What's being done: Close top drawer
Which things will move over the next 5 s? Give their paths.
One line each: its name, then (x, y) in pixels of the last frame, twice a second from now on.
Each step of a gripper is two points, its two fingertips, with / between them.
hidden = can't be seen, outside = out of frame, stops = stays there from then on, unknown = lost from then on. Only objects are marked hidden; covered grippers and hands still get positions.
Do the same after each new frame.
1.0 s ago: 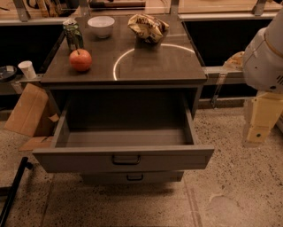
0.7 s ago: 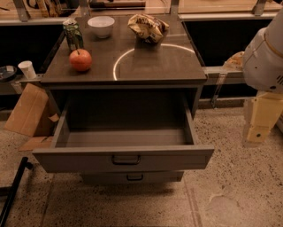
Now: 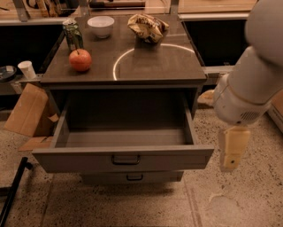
gray top drawer: (125, 130) (125, 130) (125, 130) (125, 130) (125, 130) (125, 130) (125, 130) (125, 127) (125, 120) (125, 118) (125, 116)
yellow-fingered robot gripper: (199, 100)/(227, 170) (191, 129)/(210, 174) (184, 157)/(194, 178) (178, 176)/(182, 180) (176, 175)/(180, 179) (176, 175)/(180, 179) (174, 163)/(183, 191) (172, 152)/(188, 197) (170, 141)/(186, 190) (169, 143)/(180, 175) (167, 145)/(173, 160)

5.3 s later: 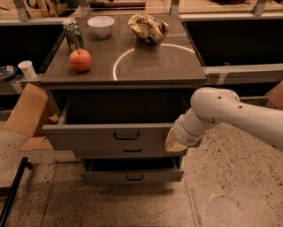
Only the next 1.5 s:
gray top drawer: (125, 115) (125, 112) (126, 110) (126, 105)
yellow-fingered robot gripper: (166, 147)/(169, 150) (165, 143)/(168, 147) (162, 138)/(165, 142) (161, 126)/(168, 152)

